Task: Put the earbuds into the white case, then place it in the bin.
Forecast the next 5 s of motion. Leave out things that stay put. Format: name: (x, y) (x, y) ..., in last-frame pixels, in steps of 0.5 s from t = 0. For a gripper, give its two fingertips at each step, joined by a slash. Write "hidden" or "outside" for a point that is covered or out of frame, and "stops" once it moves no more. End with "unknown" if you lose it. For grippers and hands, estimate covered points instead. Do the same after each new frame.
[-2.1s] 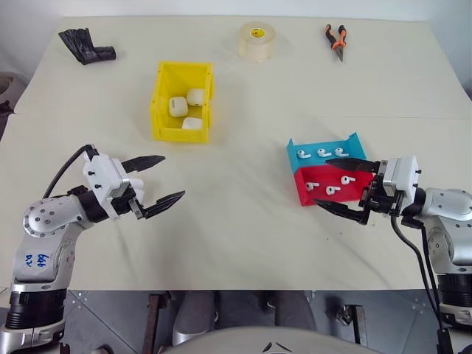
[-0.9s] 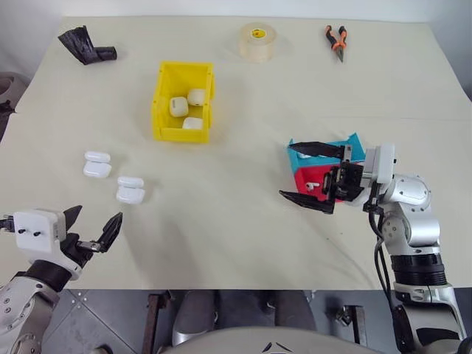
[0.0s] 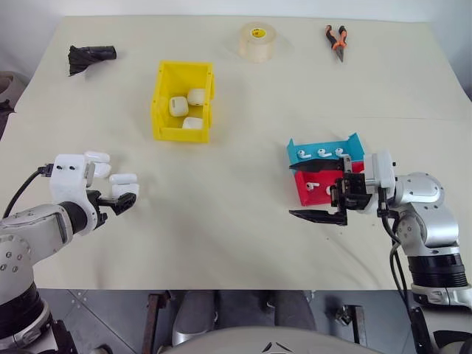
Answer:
white earbud charging case: (125, 187) (128, 186) (129, 187) (129, 186) (142, 179) (229, 180) (259, 182) (273, 186) stops
white earbud: hidden hidden hidden hidden hidden (348, 180) (348, 180) (348, 180) (349, 182) (352, 190) (353, 191)
white earbud: (341, 153) (341, 153) (341, 153) (341, 153) (341, 153) (341, 153) (341, 153) (341, 153) (343, 154) (348, 161) (350, 162)
red and blue tray: (333, 170) (333, 170) (333, 170) (333, 170) (333, 170) (333, 170) (333, 170) (333, 170) (334, 172) (338, 179) (339, 181)
left gripper: (102, 192)/(136, 195) (116, 185)/(147, 190) (116, 191)/(148, 196) (116, 190)/(147, 195) (128, 187)/(157, 189) (219, 171)/(243, 199) (251, 169)/(271, 203) (267, 172)/(283, 208) (268, 171)/(284, 206) stops
right gripper: (288, 167)/(288, 212) (289, 170)/(288, 215) (288, 167)/(287, 212) (288, 169)/(285, 214) (288, 169)/(285, 214) (344, 159)/(333, 202) (352, 156)/(345, 196) (346, 153)/(347, 191) (340, 158)/(348, 190) (346, 168)/(352, 190) (349, 168)/(354, 191)

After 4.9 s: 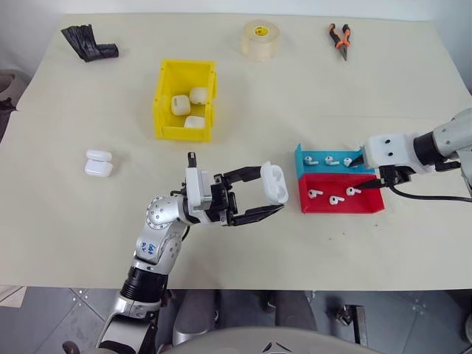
white earbud charging case: (274, 184) (278, 182) (278, 184) (277, 185) (277, 187) (271, 175) (272, 179) (278, 177) (280, 178) (281, 176) (276, 175)
white earbud: (353, 191) (353, 191) (353, 191) (353, 192) (354, 191) (338, 167) (308, 143) (290, 158) (285, 161) (285, 162) (280, 165)
right gripper: (348, 165)/(353, 187) (353, 181)/(358, 204) (349, 182)/(352, 204) (347, 184)/(350, 197) (349, 185)/(350, 195) (336, 161)/(332, 173) (307, 134)/(300, 148) (288, 149)/(282, 162) (283, 152)/(278, 165) (284, 153)/(280, 166) (295, 155)/(290, 176)

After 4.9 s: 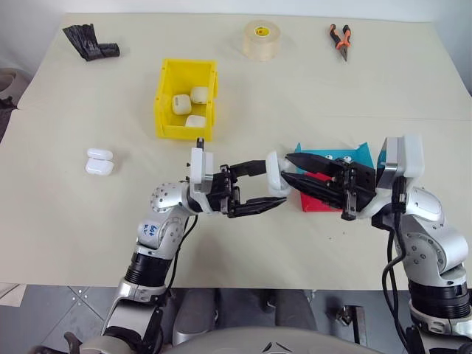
white earbud charging case: (279, 174) (262, 178) (263, 181) (270, 180) (270, 178) (269, 178) (269, 177) (269, 177) (269, 175) stops
white earbud: (284, 164) (266, 169) (265, 173) (272, 171) (272, 169) (271, 169) (271, 168) (271, 167) (271, 166) (271, 165) (271, 162)
white earbud: (350, 162) (350, 162) (350, 162) (348, 161) (345, 158) (344, 158) (344, 158) (344, 158) (345, 158) (345, 158) (342, 121)
left gripper: (271, 166)/(287, 198) (256, 170)/(272, 201) (256, 172)/(273, 204) (263, 171)/(281, 202) (263, 169)/(281, 200) (263, 169)/(281, 200) (263, 168)/(281, 199) (263, 167)/(281, 199) (263, 166)/(281, 197) stops
right gripper: (285, 156)/(280, 173) (338, 153)/(328, 187) (359, 135)/(347, 171) (351, 132)/(343, 162) (348, 144)/(346, 161) (342, 147)/(342, 163) (340, 150)/(342, 163) (340, 152)/(342, 164) (342, 152)/(344, 163) (343, 152)/(344, 162) (341, 117)/(339, 127)

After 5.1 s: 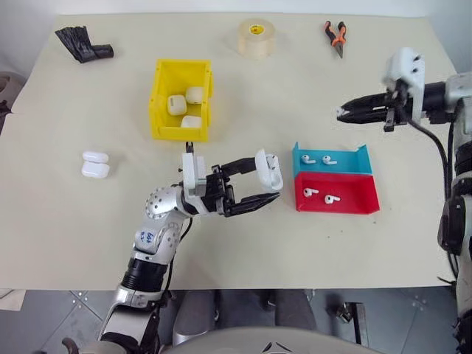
white earbud charging case: (269, 171) (273, 153) (274, 154) (276, 156) (280, 159) (277, 150) (254, 181) (274, 190) (268, 170) (178, 118) (178, 94)
white earbud: (271, 161) (277, 145) (279, 146) (280, 148) (284, 150) (282, 142) (259, 174) hidden hidden hidden hidden
white earbud: (341, 112) (326, 118) (290, 150) (286, 154) (289, 159) (285, 159) (259, 189) hidden hidden hidden hidden
left gripper: (262, 162)/(280, 194) (266, 148)/(283, 178) (268, 149)/(285, 178) (270, 150)/(286, 181) (273, 153)/(288, 184) (271, 145)/(288, 175) (251, 169)/(257, 201) (271, 175)/(275, 205) (263, 156)/(272, 190) (167, 119)/(194, 126) (167, 97)/(193, 101)
right gripper: (341, 108)/(337, 118) (326, 114)/(319, 124) (290, 146)/(284, 156) (287, 150)/(281, 161) (290, 153)/(283, 166) (287, 157)/(282, 179) (317, 161)/(314, 176) (265, 178)/(265, 183) (302, 169)/(302, 173) (333, 133)/(311, 173) (334, 133)/(310, 171)

